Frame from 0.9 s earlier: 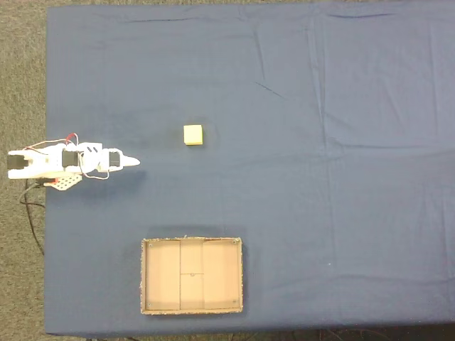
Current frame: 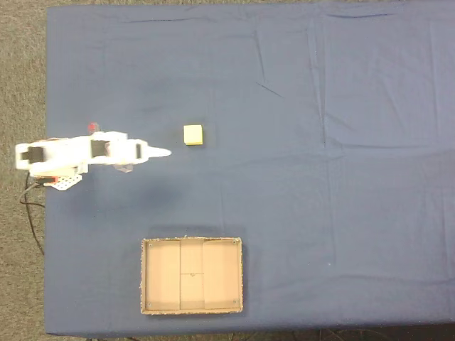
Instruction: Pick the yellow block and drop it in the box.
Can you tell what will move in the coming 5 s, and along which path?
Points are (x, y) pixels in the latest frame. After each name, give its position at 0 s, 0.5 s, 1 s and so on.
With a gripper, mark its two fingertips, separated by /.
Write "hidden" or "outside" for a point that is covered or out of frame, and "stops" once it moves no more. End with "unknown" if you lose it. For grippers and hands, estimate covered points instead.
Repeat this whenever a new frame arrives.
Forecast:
yellow block: (193, 135) (193, 135) (192, 146) (185, 204) (178, 261) (183, 273) (189, 274) stops
gripper: (154, 155)/(136, 158) (183, 139)/(161, 146) (184, 137)/(166, 143) (192, 141)/(180, 146) (163, 274)/(155, 271) (183, 271)/(172, 269) (178, 221)/(175, 222) (147, 153)/(147, 153) (142, 160)/(141, 160) stops

